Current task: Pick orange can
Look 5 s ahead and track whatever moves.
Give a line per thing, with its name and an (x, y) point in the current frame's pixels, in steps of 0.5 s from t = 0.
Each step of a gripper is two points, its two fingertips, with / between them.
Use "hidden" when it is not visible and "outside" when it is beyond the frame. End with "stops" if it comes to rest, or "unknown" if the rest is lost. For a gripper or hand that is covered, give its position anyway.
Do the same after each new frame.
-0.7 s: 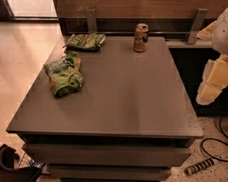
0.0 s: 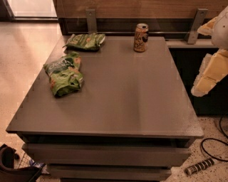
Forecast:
robot gripper: (195, 93)/(198, 31) (183, 73)/(199, 23) (170, 52)/(199, 14) (162, 43)/(193, 10) (157, 41)/(188, 12) (150, 38)/(178, 16) (141, 37)/(166, 18) (133, 40)/(155, 25) (132, 39)/(149, 29) (132, 37)/(143, 31) (131, 36)/(142, 30)

